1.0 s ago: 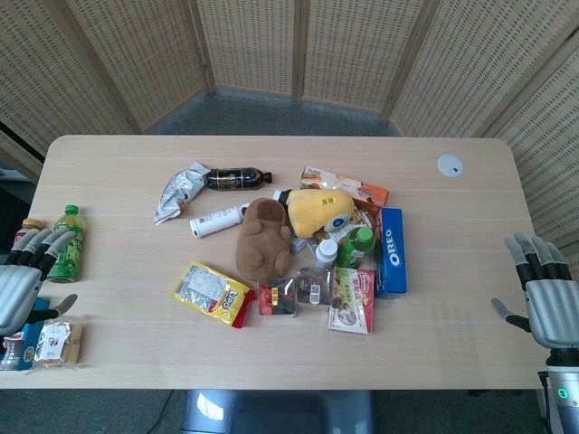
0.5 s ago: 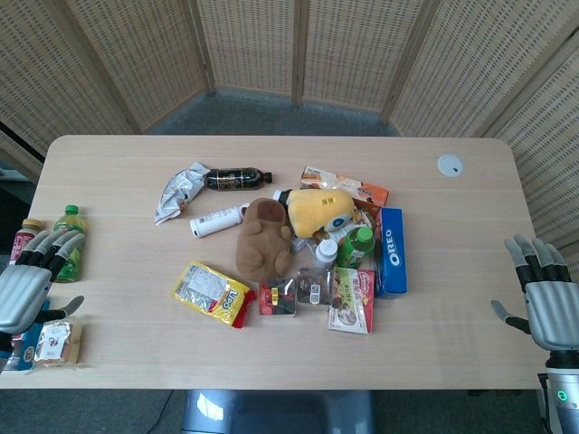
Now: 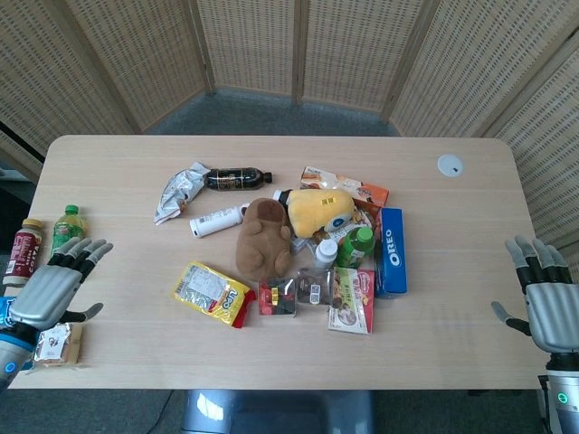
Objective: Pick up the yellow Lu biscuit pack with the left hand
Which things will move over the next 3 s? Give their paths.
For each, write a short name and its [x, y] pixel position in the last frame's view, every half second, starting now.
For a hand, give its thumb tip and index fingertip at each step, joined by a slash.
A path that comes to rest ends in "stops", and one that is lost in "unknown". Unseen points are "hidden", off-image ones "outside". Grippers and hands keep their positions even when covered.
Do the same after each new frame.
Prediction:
yellow biscuit pack: [214, 295] [214, 295] [214, 295] [221, 293] [223, 288] [199, 261] [174, 219]
left robot hand: [101, 306]/[112, 245] [149, 308]/[171, 253] [182, 307]/[207, 256] [202, 309]/[224, 263] [208, 306]/[224, 265] [185, 287]/[195, 234] [163, 254]/[167, 188]
right robot hand: [493, 304]/[508, 241] [498, 306]/[513, 244] [505, 307]/[521, 245] [510, 309]/[528, 247] [509, 309]/[527, 247] [498, 309]/[514, 248] [500, 313]/[518, 252]

